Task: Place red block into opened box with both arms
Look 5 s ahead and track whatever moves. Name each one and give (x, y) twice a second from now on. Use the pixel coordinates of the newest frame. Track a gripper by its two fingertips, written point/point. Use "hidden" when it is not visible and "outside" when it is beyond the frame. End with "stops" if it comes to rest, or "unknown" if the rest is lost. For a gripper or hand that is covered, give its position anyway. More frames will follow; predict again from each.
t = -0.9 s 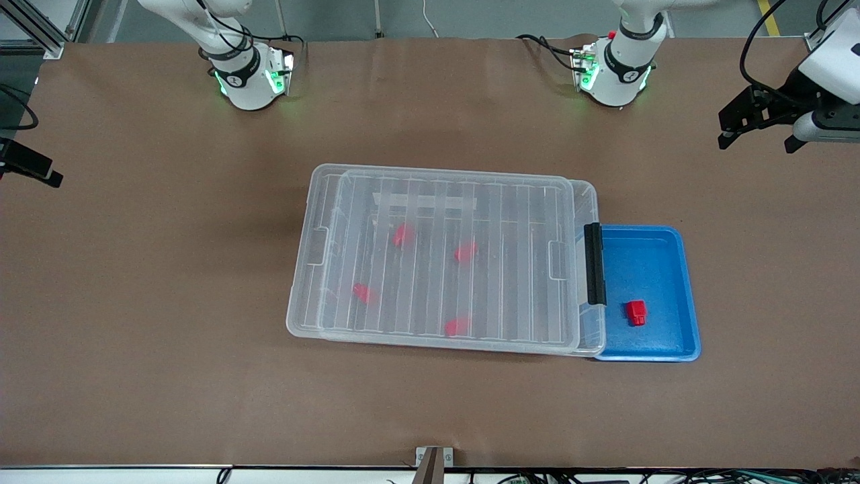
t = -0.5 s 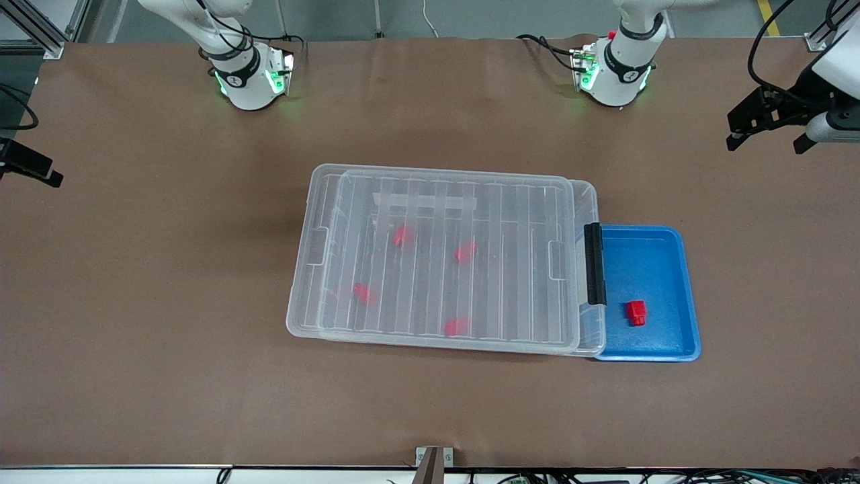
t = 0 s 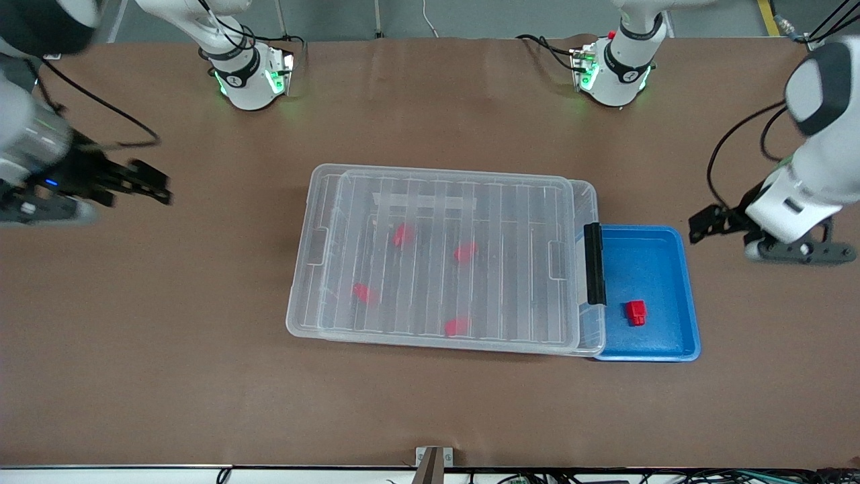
red block: (636, 313) (636, 313) (636, 313) (653, 309) (658, 293) (621, 262) (553, 252) hidden hidden (527, 257) (527, 257)
clear ribbed plastic lid: (437, 257) (437, 257) (437, 257) (435, 257) (423, 256) (392, 255) (361, 254) (354, 253) stops
robot's left gripper: (695, 237)/(745, 240) (650, 296)/(689, 295) (625, 313)/(654, 312) (633, 320)/(645, 320) (662, 291)/(678, 292) (607, 255)/(623, 256) (546, 249)/(561, 250) (513, 253)/(526, 255) (515, 257)/(529, 259) (526, 268)/(558, 269) (565, 248)/(612, 247)
robot's right gripper: (112, 201)/(165, 199) (258, 253)/(300, 250) (275, 259)/(316, 255) (278, 263)/(318, 258) (263, 267)/(303, 262) (224, 266)/(265, 260) (187, 267)/(229, 259) (151, 262)/(195, 257) outside/(49, 198) outside/(34, 185) outside/(50, 197)

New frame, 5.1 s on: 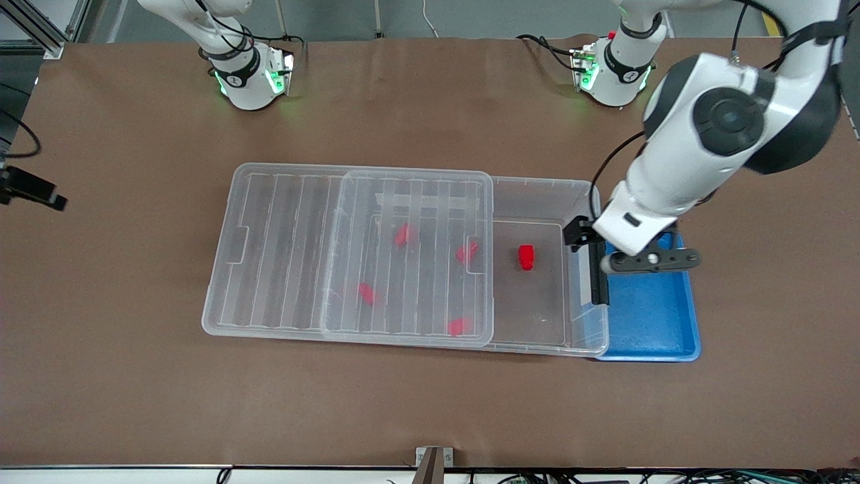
clear ribbed plastic lid: (353, 253) (353, 253) (353, 253) (363, 253) (409, 255) (415, 255) (419, 257) (419, 257) (419, 257) (420, 257) (426, 257)
robot's left gripper: (577, 246)/(625, 244) (673, 220)/(730, 212) (732, 160)/(799, 156) (741, 151)/(807, 151) (735, 145)/(799, 147) (733, 145)/(797, 147) (734, 146)/(798, 147) (732, 146)/(795, 148) stops
robot's right gripper: (14, 201)/(65, 206) (151, 257)/(184, 256) (205, 250)/(206, 250) (229, 246)/(229, 246) (271, 238)/(271, 238) (296, 240)/(297, 240) (309, 247)/(309, 247) (311, 248)/(311, 248) (282, 241)/(283, 241) (260, 250)/(260, 250) (292, 241)/(293, 241)

